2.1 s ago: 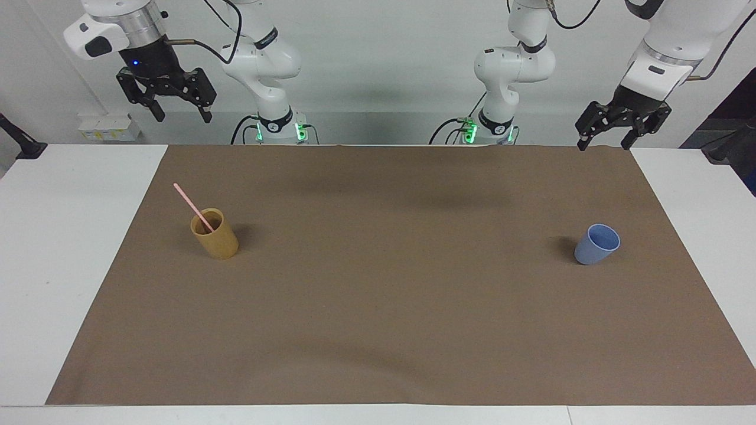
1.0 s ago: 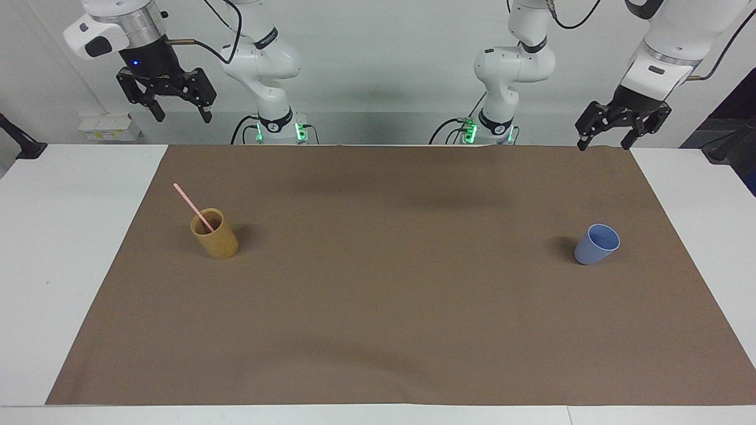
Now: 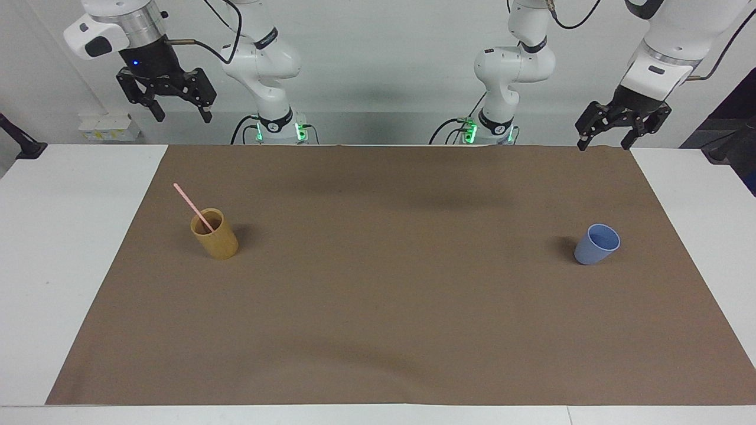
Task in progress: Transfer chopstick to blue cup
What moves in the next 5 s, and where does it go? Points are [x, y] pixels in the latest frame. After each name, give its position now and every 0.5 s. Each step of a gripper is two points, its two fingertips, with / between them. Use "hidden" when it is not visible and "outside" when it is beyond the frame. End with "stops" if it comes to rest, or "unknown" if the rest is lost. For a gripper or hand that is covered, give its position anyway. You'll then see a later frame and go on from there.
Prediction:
robot's left gripper: [583, 147]/[624, 146] [583, 147]/[624, 146] [583, 147]/[624, 146] [586, 148]/[626, 146] [589, 179]/[626, 177] [579, 211]/[614, 209] [570, 227]/[603, 226] [567, 237]/[601, 236] [572, 240]/[595, 240] [581, 242]/[593, 242] [587, 242]/[588, 242]

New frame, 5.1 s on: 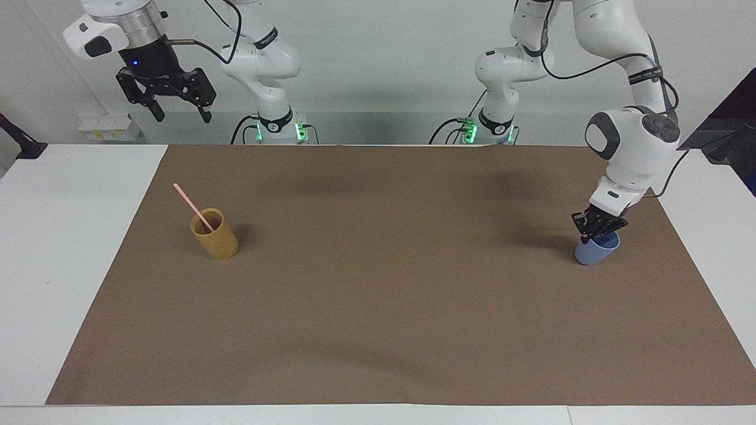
blue cup: [598, 244] [576, 235] [479, 214] [459, 218] [458, 225] stops
robot's left gripper: [587, 242]/[588, 242] [562, 230]/[564, 230] [464, 212]/[466, 212] [444, 218]/[445, 218] [442, 224]/[443, 224] [436, 223]/[437, 223] [438, 226]/[439, 226] [438, 227]/[439, 226] [438, 227]/[439, 227] [432, 227]/[445, 226] [430, 227]/[447, 225]

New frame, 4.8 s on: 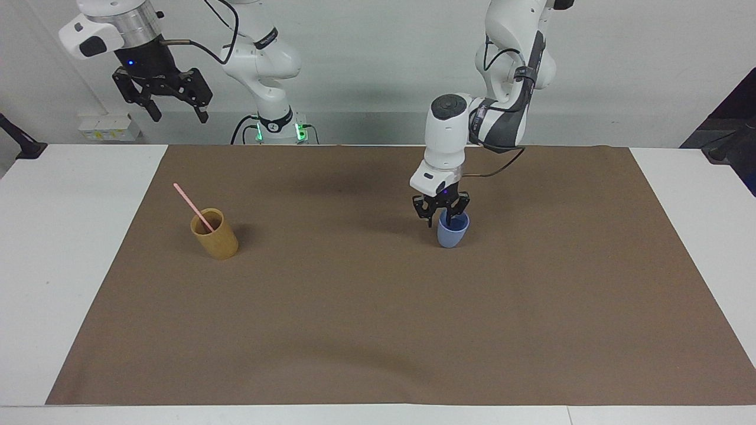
robot's left gripper: [430, 227]/[447, 225] [435, 223]/[454, 220] [472, 195]/[510, 193] [522, 187]/[560, 186] [548, 171]/[586, 169] [556, 165]/[595, 162] [564, 164]/[602, 161] [572, 163]/[611, 159] [577, 162]/[616, 159] stops
robot's right gripper: [160, 118]/[204, 120] [147, 125]/[191, 125] [144, 148]/[186, 147] [150, 171]/[188, 168] [158, 183]/[193, 178] [162, 189]/[193, 183] [168, 190]/[188, 187] [171, 190]/[185, 188] [174, 190]/[183, 189] stops

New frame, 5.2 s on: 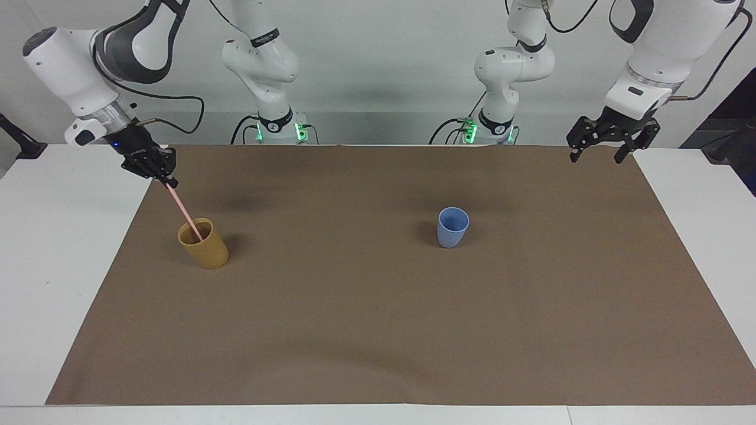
pink chopstick: [188, 216] [185, 202] [180, 184] [195, 165] [236, 153] [287, 147] [336, 147] [384, 149] [417, 167] [433, 172] [455, 178]
robot's right gripper: [172, 186]/[175, 186] [168, 170]/[171, 170] [161, 149]/[164, 148] [172, 128]/[176, 128] [226, 114]/[230, 114] [282, 108]/[286, 108] [340, 110]/[344, 111] [399, 118]/[403, 119] [437, 148]/[440, 149] [456, 145]/[459, 146] [454, 144]/[458, 145]

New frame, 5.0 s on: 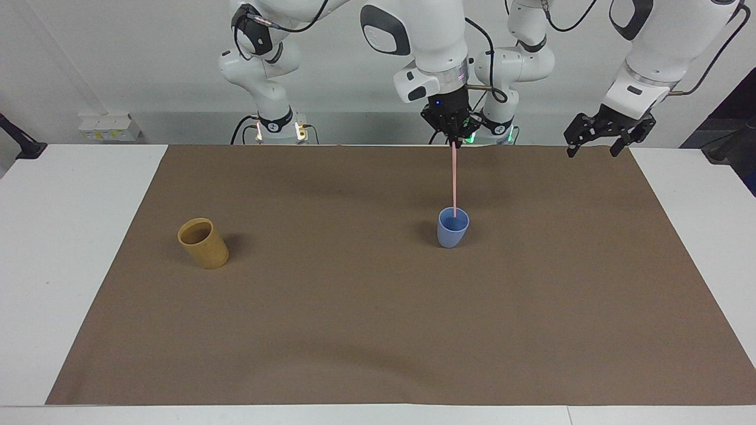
pink chopstick: [455, 178] [455, 184] [456, 192] [455, 198] [453, 205] [446, 210] stops
robot's right gripper: [454, 144]/[458, 145] [456, 154]/[460, 155] [456, 161]/[460, 162] [455, 166]/[458, 167] [454, 171]/[458, 172] [448, 169]/[464, 173] [439, 166]/[470, 175] [406, 152]/[442, 162] [322, 117]/[361, 128] [263, 102]/[303, 113] [235, 116]/[277, 125]

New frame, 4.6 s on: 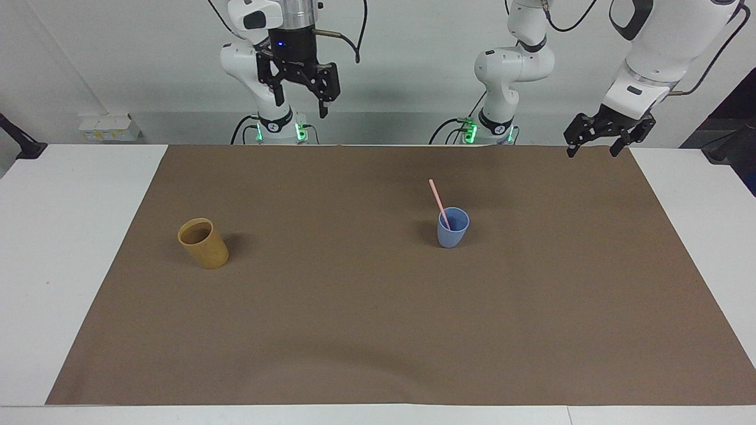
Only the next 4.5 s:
robot's right gripper: [250, 105]/[291, 116] [236, 117]/[277, 124] [220, 120]/[260, 129] [217, 121]/[256, 130] [214, 121]/[253, 131] [213, 121]/[253, 130] [202, 120]/[243, 128] [206, 119]/[247, 126] [200, 115]/[242, 122] [182, 119]/[225, 123]

